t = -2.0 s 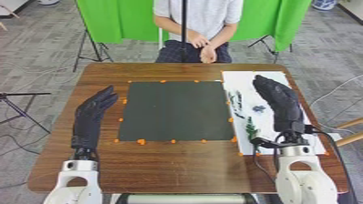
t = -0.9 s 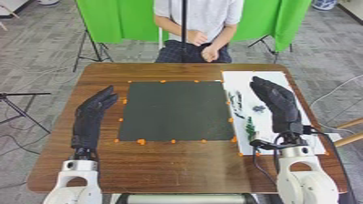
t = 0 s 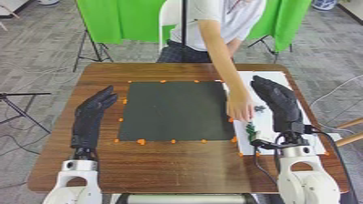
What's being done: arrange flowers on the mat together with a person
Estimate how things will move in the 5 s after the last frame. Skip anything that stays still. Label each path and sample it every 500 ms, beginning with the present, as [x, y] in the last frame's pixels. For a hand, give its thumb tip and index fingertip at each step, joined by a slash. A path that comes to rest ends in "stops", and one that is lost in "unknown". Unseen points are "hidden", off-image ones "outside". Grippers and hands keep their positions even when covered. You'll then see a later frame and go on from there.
bushy green sprig: [251, 130] [248, 131] [195, 128] [142, 125] stops
thin three-branched sprig: hidden hidden hidden hidden hidden hidden [299, 136] [299, 136] [299, 136] [301, 137] [291, 127]
right robot hand: [258, 91]/[252, 82] [258, 91]/[251, 82] [257, 91]/[250, 82] [256, 91]/[250, 83] [260, 91]/[251, 83] [276, 95]/[266, 86] [292, 108]/[307, 100] [297, 122]/[312, 114] [302, 135]/[316, 128] [304, 141]/[314, 135] [293, 130]/[304, 126]
human hand on the left: [250, 112]/[249, 121] [248, 128]/[244, 135] [197, 123]/[189, 127] [145, 117]/[135, 119] [219, 68]/[215, 74] [195, 54]/[195, 61] stops
human hand on the right: outside outside outside [216, 65]/[210, 67] outside [187, 52]/[182, 57] [189, 55]/[185, 60] stops

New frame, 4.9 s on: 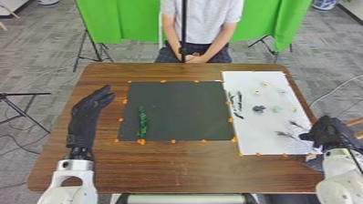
thin three-branched sprig: [297, 133] [267, 103] [212, 98] [190, 106] [184, 112] [176, 118] [174, 121] [171, 125] stops
left robot hand: [113, 94]/[109, 86] [109, 97]/[105, 88] [102, 105]/[98, 96] [103, 108]/[100, 99] [105, 108]/[101, 100] [105, 109]/[102, 100] [105, 109]/[102, 100] [105, 108]/[102, 100] [106, 108]/[103, 99] [107, 106]/[103, 97] [108, 104]/[104, 95]
right robot hand: [299, 137]/[310, 132] [268, 105]/[280, 101] [215, 100]/[225, 96] [192, 111]/[202, 108] [184, 118]/[193, 115] [180, 122]/[189, 118] [183, 117]/[188, 111] [185, 112]/[187, 104] [220, 92]/[219, 84] [282, 82]/[283, 74] [293, 106]/[300, 96]
human hand on the left: [194, 56]/[195, 61] [194, 56]/[195, 61] [194, 56]/[195, 61] [194, 56]/[195, 61] [194, 56]/[195, 61] [194, 56]/[195, 61] [194, 56]/[195, 61] [194, 56]/[195, 61] [194, 57]/[195, 62] [195, 58]/[195, 63] [211, 65]/[209, 71]
human hand on the right: [189, 57]/[185, 62] [189, 57]/[185, 62] [189, 57]/[185, 62] [189, 57]/[185, 62] [189, 57]/[185, 62] [189, 57]/[185, 62] [189, 57]/[185, 62] [189, 57]/[185, 62] [191, 58]/[186, 62] [192, 60]/[188, 63] [195, 60]/[192, 64]

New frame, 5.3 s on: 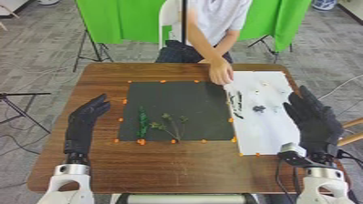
dark green forked sprig: [235, 104] [221, 113] [208, 122] [204, 124] stops
dark blue flower: [259, 109] [259, 109] [259, 109] [259, 109] [259, 109] [259, 109] [259, 109] [259, 109] [259, 109] [258, 109] [247, 110]
right robot hand: [284, 105]/[290, 95] [287, 107]/[292, 99] [290, 110]/[294, 102] [286, 111]/[291, 103] [282, 111]/[286, 104] [280, 110]/[284, 101] [276, 111]/[279, 93] [261, 104]/[269, 95] [253, 109]/[258, 100] [255, 115]/[256, 108] [244, 114]/[245, 108]
human hand on the left: [232, 78]/[229, 83] [219, 96]/[214, 100] [205, 114]/[200, 116] [220, 93]/[214, 100] [228, 67]/[223, 77] [193, 56]/[193, 62] [195, 53]/[193, 60] [194, 56]/[193, 62] stops
human hand on the right: [200, 62]/[199, 65] outside outside outside [198, 61]/[196, 65] [191, 58]/[187, 62] [190, 56]/[187, 61] [190, 58]/[186, 63] stops

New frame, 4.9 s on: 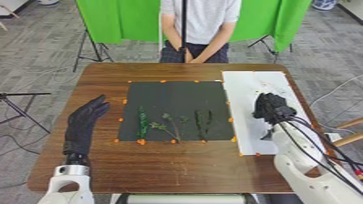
dark blue flower: [258, 112] [206, 103] [155, 93] [124, 96] [123, 118] hidden hidden [133, 119] stops
left robot hand: [109, 104]/[104, 95] [103, 106]/[97, 97] [96, 108]/[89, 98] [91, 108]/[83, 99] [90, 108]/[80, 97] [92, 107]/[83, 97] [93, 107]/[84, 96] [91, 108]/[82, 98] [92, 110]/[84, 99] [95, 109]/[87, 99] [96, 108]/[89, 98]
right robot hand: [254, 116]/[255, 111] [205, 105]/[204, 100] [156, 95]/[152, 90] [124, 97]/[119, 91] [120, 116]/[114, 111] [125, 116]/[120, 111] [126, 118]/[120, 111] [130, 83]/[127, 70] [198, 55]/[199, 41] [272, 65]/[276, 53] [294, 117]/[298, 106]

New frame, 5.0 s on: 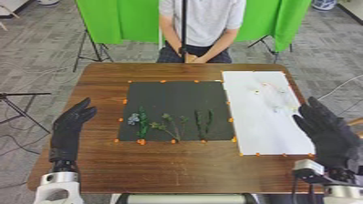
pale blue flower: [277, 109] [277, 109] [252, 108] [189, 103] [149, 102] [146, 105] stops
right robot hand: [294, 117]/[298, 106] [290, 112]/[295, 103] [288, 109]/[293, 101] [287, 106]/[293, 98] [287, 105]/[292, 97] [286, 105]/[292, 97] [291, 107]/[294, 100] [297, 95]/[307, 84] [296, 100]/[303, 91] [295, 105]/[300, 97] [293, 110]/[297, 104]
human hand on the left: [196, 57]/[194, 62] [240, 75]/[237, 81] [244, 88]/[240, 94] [187, 94]/[182, 97] [178, 79]/[173, 83] [241, 34]/[237, 43] [219, 37]/[216, 44] [194, 54]/[192, 60] [194, 56]/[192, 61] [193, 58]/[192, 63] [193, 60]/[192, 64]
human hand on the right: [193, 60]/[189, 64] [199, 61]/[196, 64] [202, 61]/[200, 65] [202, 61]/[200, 65] [201, 61]/[200, 65] [200, 61]/[199, 65] [194, 60]/[196, 64] [190, 56]/[187, 61] [191, 58]/[187, 62] [192, 59]/[188, 63] [192, 61]/[188, 65]

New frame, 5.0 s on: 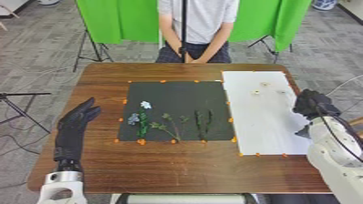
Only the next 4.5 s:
cream flower: [291, 110] [272, 56] [173, 75] [162, 100] [157, 116] [157, 119] [163, 122] stops
right robot hand: [293, 110]/[297, 104] [276, 60]/[278, 53] [178, 75]/[175, 68] [166, 99]/[161, 93] [161, 115]/[155, 109] [162, 117]/[155, 111] [162, 116]/[154, 107] [193, 70]/[189, 61] [247, 37]/[250, 28] [274, 102]/[281, 92]
human hand on the left: [193, 60]/[192, 64] [193, 60]/[192, 64] outside [193, 60]/[192, 64] [193, 60]/[192, 64] [193, 60]/[192, 64] [193, 60]/[192, 64] [193, 60]/[192, 64] [194, 58]/[193, 62] [197, 54]/[194, 59]

